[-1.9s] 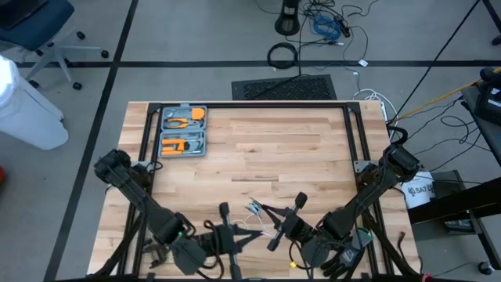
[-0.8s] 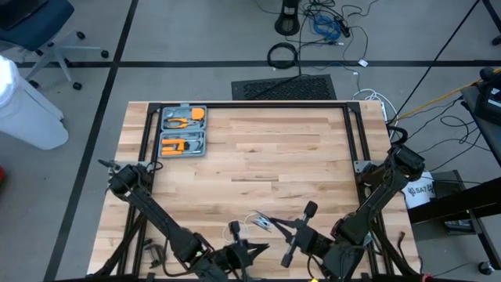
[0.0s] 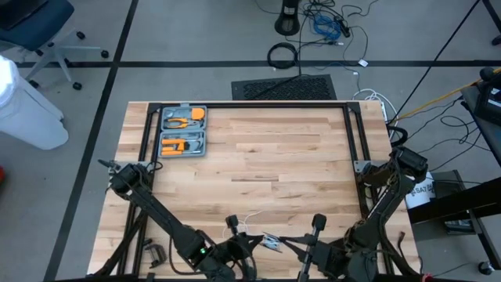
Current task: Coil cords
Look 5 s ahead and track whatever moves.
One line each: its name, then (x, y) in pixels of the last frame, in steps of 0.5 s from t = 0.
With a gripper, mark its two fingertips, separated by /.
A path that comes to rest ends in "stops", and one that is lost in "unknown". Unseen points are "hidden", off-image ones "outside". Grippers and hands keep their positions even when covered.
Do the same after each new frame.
grey cord spool: (271, 242) (274, 248) (275, 248) (278, 252) (279, 254) (282, 258) (285, 262) stops
robot's left gripper: (264, 236)/(264, 236) (263, 237)/(264, 238) (260, 248)/(262, 256) (260, 243)/(262, 251) (245, 250)/(245, 258) (243, 261)/(244, 273) (251, 247)/(254, 260) (255, 240)/(257, 252) (259, 238)/(261, 249) (260, 239)/(261, 249) (261, 240)/(261, 245)
robot's right gripper: (279, 238)/(279, 238) (282, 242)/(282, 242) (283, 243)/(283, 243) (287, 248)/(287, 248) (288, 249)/(288, 249) (289, 251)/(289, 251) (293, 256)/(293, 256) stops

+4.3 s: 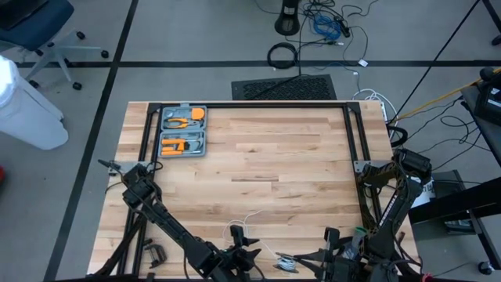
grey cord spool: (287, 263) (287, 263) (287, 263) (287, 263) (287, 263) (286, 263) (285, 263) (281, 256) (270, 241) (261, 226) (260, 214)
thin white cord: (250, 237) (250, 237) (250, 237) (251, 240) (252, 243) (252, 243) (248, 238) (242, 234) (239, 234) (247, 225) (262, 229)
robot's left gripper: (259, 240)/(261, 249) (260, 239)/(261, 246) (261, 241)/(261, 242) (259, 243)/(260, 243) (253, 252)/(253, 252) (236, 234)/(236, 234) (227, 222)/(227, 222) (217, 219)/(217, 219) (219, 222)/(219, 222) (234, 211)/(234, 211) (258, 238)/(258, 238)
robot's right gripper: (294, 258)/(294, 258) (294, 258)/(294, 258) (294, 258)/(294, 258) (294, 258)/(294, 258) (294, 258)/(294, 258) (294, 257)/(294, 257) (293, 257)/(293, 257) (292, 255)/(292, 255) (278, 238)/(278, 238) (268, 223)/(268, 223) (267, 210)/(267, 210)

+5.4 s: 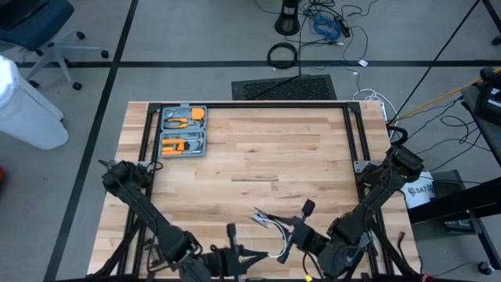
grey cord spool: (261, 219) (268, 232) (274, 240) (280, 242) (280, 244) (281, 244) (286, 247) (291, 252) (294, 255) stops
thin white cord: (269, 237) (269, 241) (264, 244) (264, 247) (264, 248) (264, 248) (265, 249) (268, 250) stops
robot's left gripper: (268, 254)/(268, 254) (269, 252)/(269, 252) (263, 242)/(263, 243) (256, 242)/(256, 242) (253, 245)/(253, 245) (252, 242)/(252, 247) (256, 238)/(257, 243) (266, 243)/(268, 254) (276, 253)/(276, 265) stops
robot's right gripper: (268, 215)/(268, 215) (276, 228)/(276, 228) (281, 234)/(281, 234) (288, 238)/(288, 238) (290, 240)/(290, 240) (290, 239)/(290, 239) (295, 242)/(295, 242) (299, 246)/(299, 246) (305, 251)/(305, 251) stops

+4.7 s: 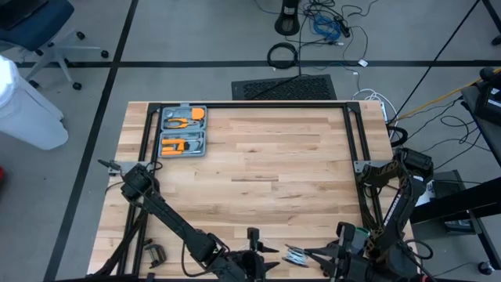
grey cord spool: (296, 256) (296, 256) (295, 258) (293, 260) (282, 256) (268, 251) (265, 241) (265, 233) (269, 225) stops
thin white cord: (270, 251) (270, 251) (270, 251) (261, 251) (252, 255) (252, 252) (260, 243) (264, 236) (265, 232) (267, 232) (269, 234)
robot's left gripper: (279, 252)/(279, 264) (278, 257)/(278, 260) (275, 247)/(275, 248) (252, 242)/(252, 242) (235, 250)/(235, 250) (244, 246)/(244, 247) (261, 234)/(261, 234) (259, 230)/(259, 231) (255, 235)/(255, 235) (267, 242)/(267, 242) (275, 243)/(275, 243)
robot's right gripper: (305, 251)/(305, 251) (305, 251)/(305, 251) (304, 252)/(304, 252) (301, 255)/(301, 255) (291, 251)/(291, 251) (274, 245)/(274, 245) (270, 239)/(270, 239) (273, 229)/(273, 229) (277, 223)/(277, 223) (275, 217)/(275, 217) (274, 217)/(274, 217)

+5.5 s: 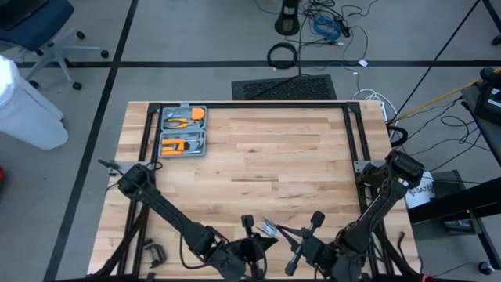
grey cord spool: (268, 229) (275, 238) (279, 241) (283, 243) (287, 244) (290, 242) (290, 242) (288, 243) (284, 244) (281, 243) (280, 243)
thin white cord: (271, 235) (273, 241) (275, 244) (277, 246) (279, 247) stops
robot's left gripper: (278, 239)/(278, 239) (273, 248)/(274, 255) (271, 252)/(272, 259) (268, 249)/(269, 257) (272, 261)/(273, 269) (282, 256)/(282, 264) (291, 249)/(292, 266) (296, 248)/(297, 264) stops
robot's right gripper: (276, 225)/(276, 225) (283, 234)/(283, 234) (287, 238)/(287, 238) (291, 241)/(291, 241) (295, 240)/(295, 240) (300, 238)/(300, 238) (300, 238)/(300, 238) (300, 237)/(300, 237) (294, 237)/(294, 237) (291, 238)/(291, 238) (289, 239)/(289, 239)

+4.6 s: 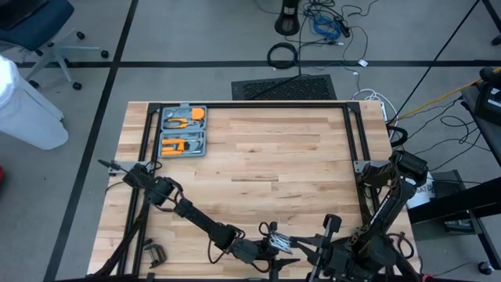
grey cord spool: (280, 243) (280, 243) (279, 244) (279, 244) (278, 244) (278, 244) (279, 246) (280, 248) (280, 251) (281, 255) (282, 258)
thin white cord: (283, 248) (283, 248) (283, 248) (282, 249) (282, 248) (281, 248) (282, 250) (282, 252) (281, 253) (281, 256) (282, 258)
robot's left gripper: (299, 249)/(299, 261) (300, 251)/(300, 261) (300, 256)/(300, 256) (300, 262)/(300, 266) (301, 254)/(301, 262) (303, 252)/(303, 260) (303, 259)/(303, 259) (299, 267)/(299, 267) (301, 251)/(300, 261) (304, 247)/(303, 259) (304, 252)/(304, 253)

